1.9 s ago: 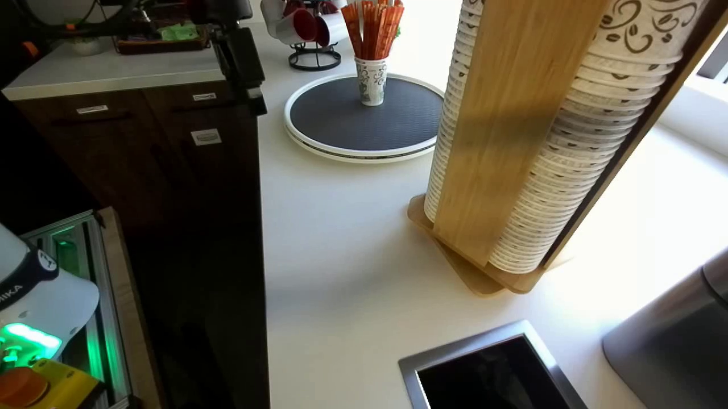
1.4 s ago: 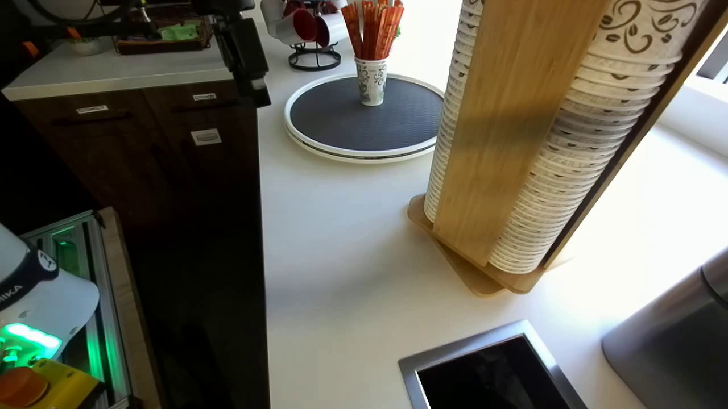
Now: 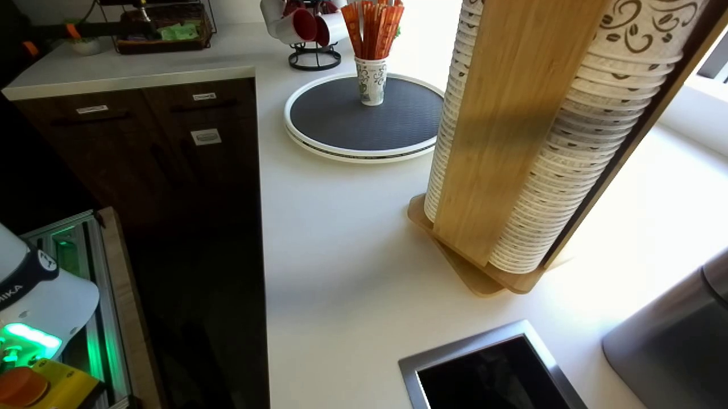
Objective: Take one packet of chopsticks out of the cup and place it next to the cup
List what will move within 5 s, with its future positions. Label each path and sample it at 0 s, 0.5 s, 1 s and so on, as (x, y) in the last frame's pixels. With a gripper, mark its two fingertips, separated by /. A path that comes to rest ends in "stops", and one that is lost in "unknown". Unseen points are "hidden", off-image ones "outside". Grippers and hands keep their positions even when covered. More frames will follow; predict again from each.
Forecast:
gripper: outside outside outside outside outside outside/(344, 1) (366, 3)/(347, 6) (365, 8)/(350, 10) (361, 14)/(351, 15) (358, 8)/(356, 8) outside

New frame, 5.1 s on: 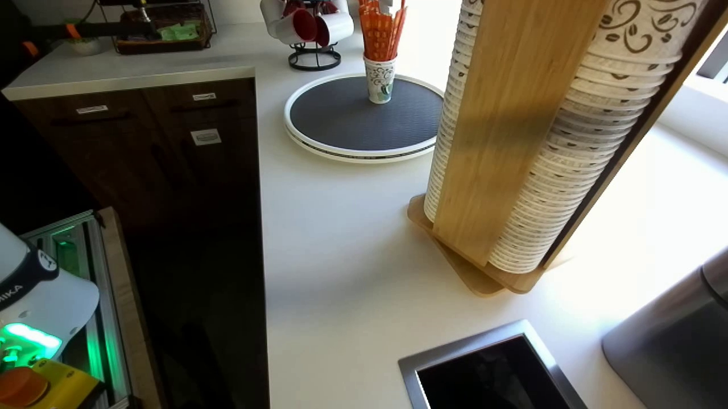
orange chopstick packet: (374, 47) (375, 48) (375, 48) (374, 46) (374, 44) (374, 31) (368, 9) (341, 1) (312, 19) (310, 40) (316, 61)
gripper: outside outside outside outside outside outside outside outside outside (307, 43)/(305, 40) (320, 69)/(320, 66)

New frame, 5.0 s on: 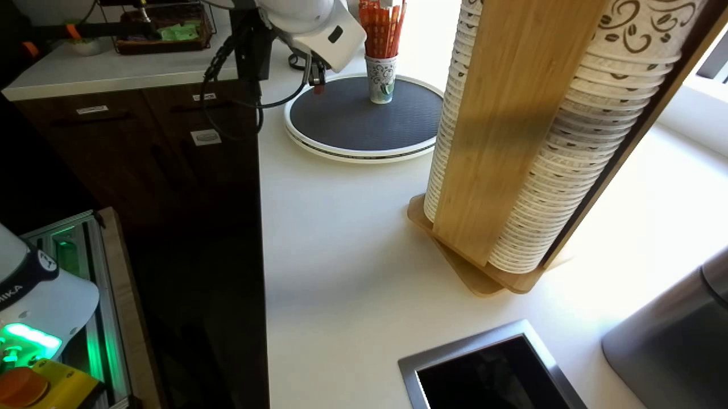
orange chopstick packet: (316, 61) hidden hidden hidden hidden hidden hidden hidden (331, 118) stops
gripper: (320, 69)/(320, 66) (333, 63)/(333, 60) (327, 78)/(327, 75) (330, 81)/(330, 78) (331, 84)/(330, 76) (332, 90)/(330, 77) (333, 97)/(331, 78) (331, 114)/(328, 90) (331, 129)/(327, 97) (340, 126)/(331, 90) (325, 63)/(305, 40)

